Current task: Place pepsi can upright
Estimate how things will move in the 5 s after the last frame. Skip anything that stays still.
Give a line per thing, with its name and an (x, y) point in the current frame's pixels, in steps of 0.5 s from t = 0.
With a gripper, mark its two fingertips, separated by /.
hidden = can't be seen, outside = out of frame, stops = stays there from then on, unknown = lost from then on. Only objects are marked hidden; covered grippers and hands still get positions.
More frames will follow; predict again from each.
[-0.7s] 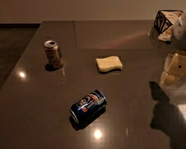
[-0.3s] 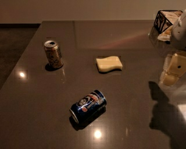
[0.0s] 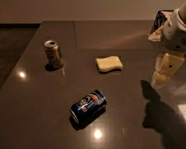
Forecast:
blue Pepsi can: (88, 107) (88, 107) (88, 107) (88, 107) (88, 107) (88, 107) (88, 107) (90, 104) (97, 95) (100, 82) (99, 76)
robot gripper: (155, 87)/(149, 38) (138, 98)/(123, 46) (124, 110)/(103, 56) (112, 122)/(86, 68) (104, 131)/(74, 80) (97, 136)/(69, 90) (90, 133)/(73, 97) (88, 121)/(79, 100) (92, 111)/(85, 89) (92, 94)/(87, 74) (88, 84)/(87, 65)

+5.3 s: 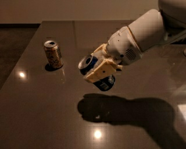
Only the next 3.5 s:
blue Pepsi can: (97, 73) (95, 76) (92, 79) (93, 85) (92, 88) stops
robot gripper: (85, 79)/(86, 61) (83, 81)/(86, 62) (81, 83)/(87, 64) (82, 88)/(88, 70) (82, 92)/(88, 74) (83, 100)/(90, 71) (84, 107)/(93, 68) (85, 112)/(95, 65)

